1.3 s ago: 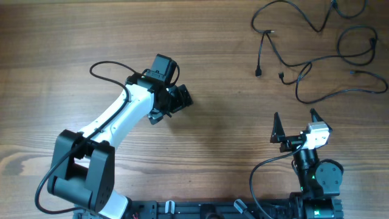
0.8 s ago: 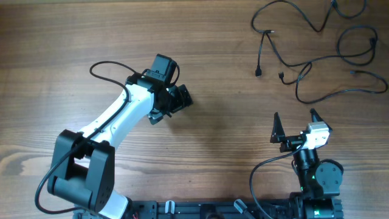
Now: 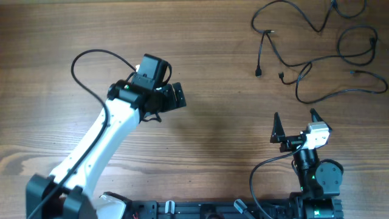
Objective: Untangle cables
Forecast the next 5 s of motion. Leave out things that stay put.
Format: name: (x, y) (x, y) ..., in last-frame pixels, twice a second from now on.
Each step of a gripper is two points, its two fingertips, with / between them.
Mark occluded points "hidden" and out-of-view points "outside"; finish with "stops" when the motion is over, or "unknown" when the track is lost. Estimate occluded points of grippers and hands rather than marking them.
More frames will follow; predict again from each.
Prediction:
robot's left gripper: (153, 107)/(181, 98) (132, 124)/(161, 123) (121, 131)/(151, 131) (115, 129)/(144, 129) (109, 115)/(139, 116) (107, 115)/(139, 117) stops

